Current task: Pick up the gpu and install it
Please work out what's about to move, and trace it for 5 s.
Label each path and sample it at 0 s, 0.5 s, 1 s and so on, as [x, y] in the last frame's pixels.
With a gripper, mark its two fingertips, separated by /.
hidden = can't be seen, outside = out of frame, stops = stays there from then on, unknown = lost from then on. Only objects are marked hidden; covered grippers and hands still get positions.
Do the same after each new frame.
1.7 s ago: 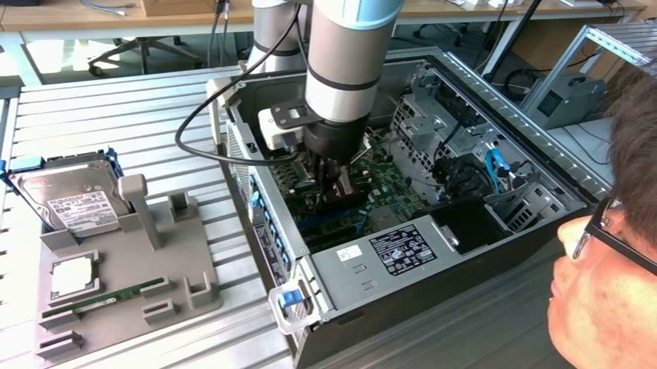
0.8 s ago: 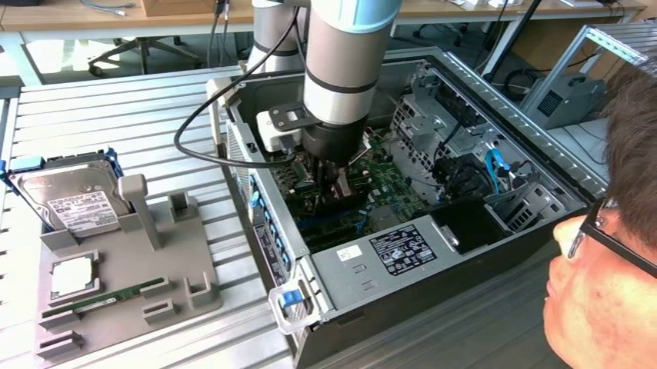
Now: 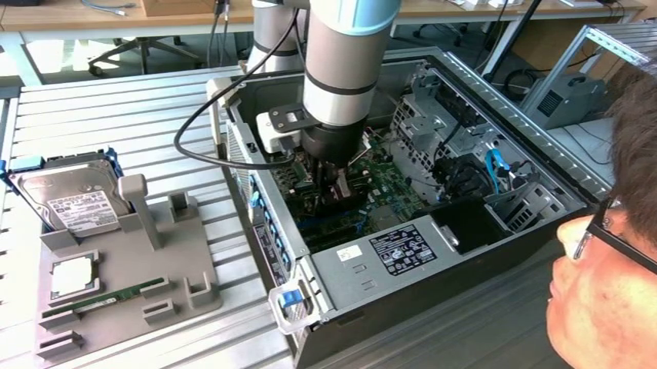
gripper: [318, 197]/[322, 206] [318, 196]/[323, 206] [318, 195]/[323, 207] [319, 187]/[325, 199] [320, 182]/[325, 192] [326, 185]/[327, 187] [333, 184]/[334, 184] [338, 183]/[339, 183] [339, 183]/[339, 183] [332, 185]/[332, 186] [326, 188]/[326, 188]

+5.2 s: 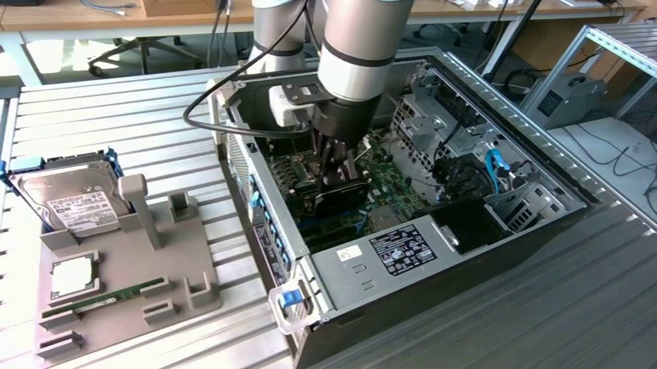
gripper: [325, 187]/[325, 187] [327, 186]/[327, 186] [331, 185]/[331, 185] [337, 184]/[337, 184] [338, 183]/[339, 183] [338, 183]/[339, 183] [335, 184]/[335, 184] [328, 186]/[329, 186] [322, 188]/[323, 188] [316, 191]/[316, 191] [314, 193]/[314, 193]

